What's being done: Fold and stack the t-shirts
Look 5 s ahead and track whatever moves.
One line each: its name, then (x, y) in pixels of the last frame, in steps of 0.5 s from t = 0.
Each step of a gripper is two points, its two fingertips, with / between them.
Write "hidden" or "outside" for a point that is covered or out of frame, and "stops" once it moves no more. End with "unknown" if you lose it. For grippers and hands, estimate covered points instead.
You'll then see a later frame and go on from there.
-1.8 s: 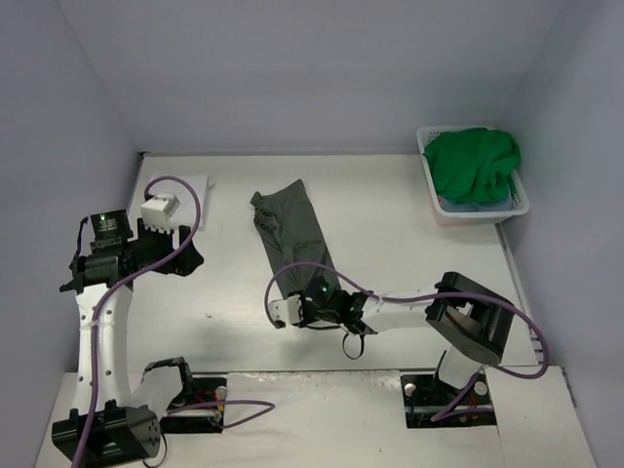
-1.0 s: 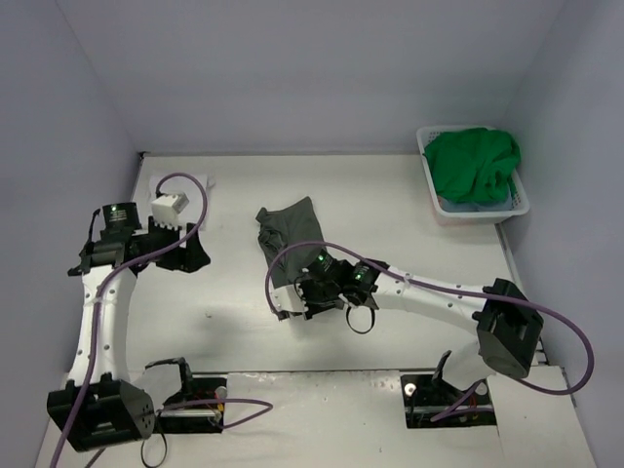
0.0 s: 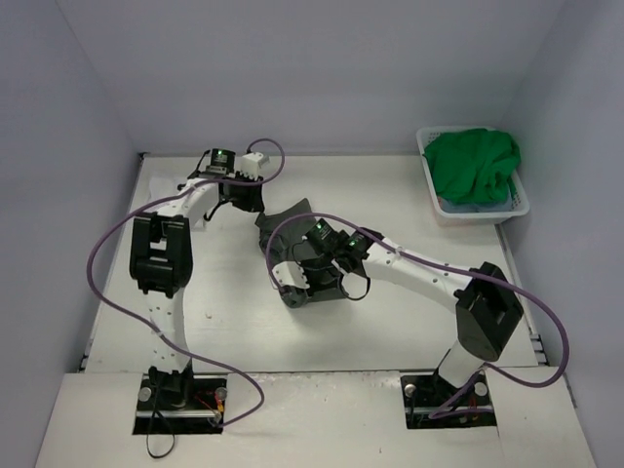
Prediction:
robot's left gripper: (263, 209)/(266, 210) (287, 221)/(290, 222) (297, 232)/(299, 234) (303, 234)/(306, 236) (311, 240)/(313, 241) (311, 241)/(314, 242) (300, 234)/(303, 235) (286, 213)/(289, 215) (280, 222)/(282, 223) (270, 226)/(272, 227) (273, 237)/(275, 238)
robot's right gripper: (308, 289)/(307, 287) (309, 278)/(308, 276) (306, 263)/(306, 260) (302, 244)/(301, 241) (302, 235)/(301, 233) (304, 242)/(303, 238) (306, 242)/(304, 229) (310, 213)/(313, 199) (324, 244)/(324, 242) (326, 252)/(326, 250) (330, 243)/(330, 242)

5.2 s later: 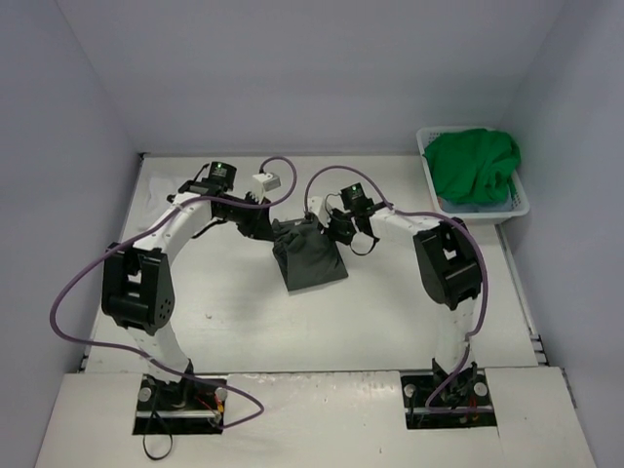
dark grey t-shirt: (308, 254) (309, 254) (309, 254) (309, 254) (308, 255) (307, 255) (306, 254) (305, 251) (303, 249) (290, 243) (290, 245)
robot's left gripper: (276, 238)/(277, 239) (306, 249)/(307, 251) (309, 247)/(310, 249) (303, 243)/(305, 245) (297, 246)/(299, 248) (292, 245)/(294, 247) (291, 239)/(292, 241) (291, 244)/(293, 245) (288, 243)/(292, 246) (262, 203)/(280, 214) (241, 222)/(259, 227)
robot's right gripper: (329, 239)/(330, 237) (327, 236)/(328, 234) (330, 235)/(330, 233) (337, 232)/(337, 230) (337, 235)/(337, 233) (338, 227)/(339, 226) (336, 227)/(337, 226) (332, 230)/(332, 228) (331, 231)/(332, 229) (322, 223)/(325, 214) (295, 231)/(296, 228)

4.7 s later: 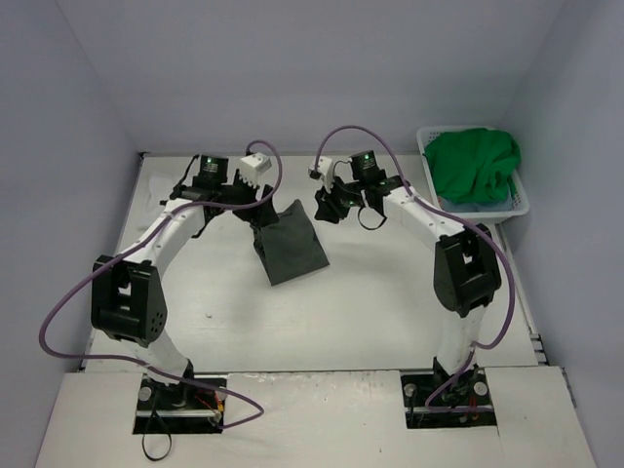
dark grey t-shirt: (290, 243) (290, 247) (290, 249) (289, 242) (290, 233) (293, 228) (294, 229) (298, 230) (293, 231) (277, 224) (245, 219)
robot's left gripper: (261, 208)/(278, 218) (238, 223)/(256, 225) (247, 246)/(263, 244) (249, 248)/(264, 245) (253, 251)/(267, 247) (258, 235)/(273, 228) (267, 224)/(284, 218) (286, 227)/(291, 225) (284, 229)/(287, 228) (267, 222)/(270, 222) (242, 203)/(245, 203)
robot's right gripper: (314, 218)/(318, 211) (285, 245)/(286, 243) (285, 243)/(286, 242) (291, 237)/(292, 235) (288, 228)/(290, 226) (294, 224)/(295, 223) (294, 226)/(295, 225) (295, 227)/(296, 225) (294, 235)/(302, 224) (330, 201)/(340, 185) (339, 224)/(350, 208)

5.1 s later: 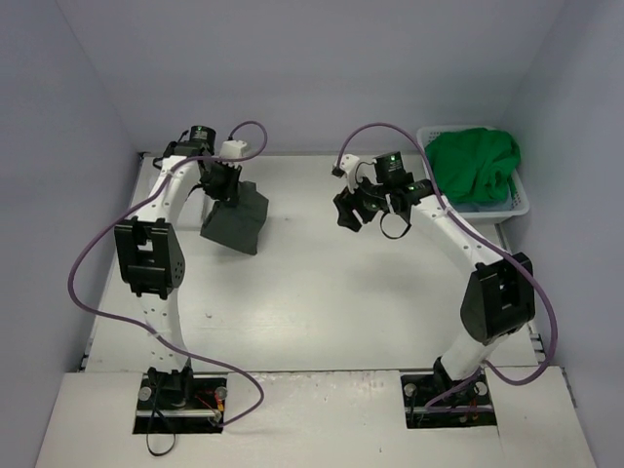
dark grey t-shirt: (237, 218) (208, 201) (186, 197) (179, 197) (178, 196) (175, 193) stops
robot's left gripper: (234, 204)/(237, 205) (206, 187)/(209, 188) (178, 182)/(181, 183) (173, 182)/(176, 183) (173, 185)/(176, 186) (168, 184)/(171, 185) (158, 184)/(177, 190) (127, 162)/(150, 169) (147, 156)/(150, 157) (176, 178)/(178, 178) (173, 183)/(176, 184)
robot's right gripper: (339, 223)/(350, 207) (339, 224)/(350, 209) (338, 225)/(349, 209) (337, 226)/(348, 211) (336, 229)/(347, 214) (336, 230)/(346, 215) (335, 231)/(345, 216) (334, 232)/(344, 217) (336, 228)/(341, 221) stops

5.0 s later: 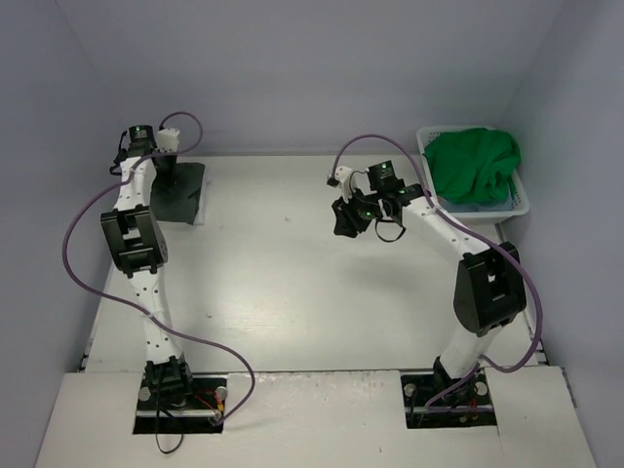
robot's left gripper: (173, 183)/(175, 184) (168, 184)/(171, 184) (164, 172)/(167, 172) (157, 155)/(160, 156) (161, 161)/(164, 162) (162, 164)/(164, 164) (163, 166)/(165, 167) (160, 180)/(162, 181) (153, 188)/(156, 188) (152, 165)/(164, 166) (166, 178)/(183, 179)
robot's right gripper: (334, 233)/(339, 225) (333, 236)/(337, 229) (331, 238)/(335, 231) (330, 238)/(335, 231) (330, 238)/(335, 231) (330, 240)/(335, 232) (331, 240)/(335, 232) (331, 241)/(336, 232) (330, 242)/(336, 233) (331, 245)/(339, 232) (361, 227)/(376, 214)

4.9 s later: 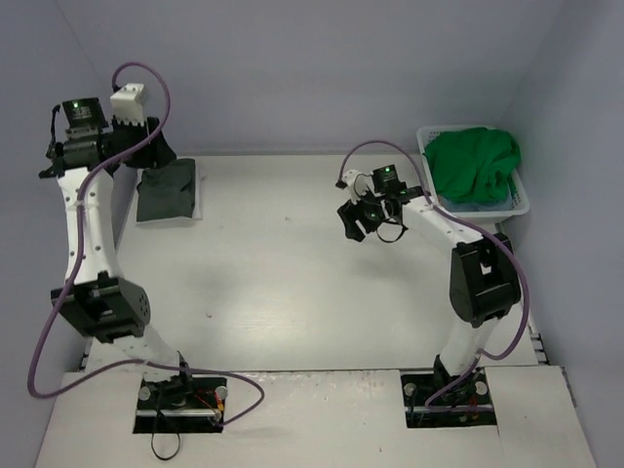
green t-shirt: (472, 165) (472, 165) (472, 165) (472, 165) (472, 165) (472, 165) (472, 165) (471, 165) (470, 166) (446, 164) (418, 231)
robot's left gripper: (159, 155)/(175, 157) (167, 218)/(188, 223) (169, 247)/(191, 250) (168, 247)/(190, 250) (166, 246)/(188, 249) (167, 247)/(189, 249) (167, 247)/(189, 249) (166, 247)/(188, 249) (166, 246)/(188, 249) (166, 246)/(188, 249) (173, 247)/(194, 250)
robot's right gripper: (348, 236)/(360, 222) (408, 199)/(432, 188) (452, 198)/(484, 191) (462, 191)/(483, 187) (452, 190)/(466, 188) (455, 189)/(471, 187) (460, 187)/(476, 185) (457, 195)/(470, 193) (464, 193)/(466, 192) (450, 142)/(452, 141) (472, 120)/(475, 117)

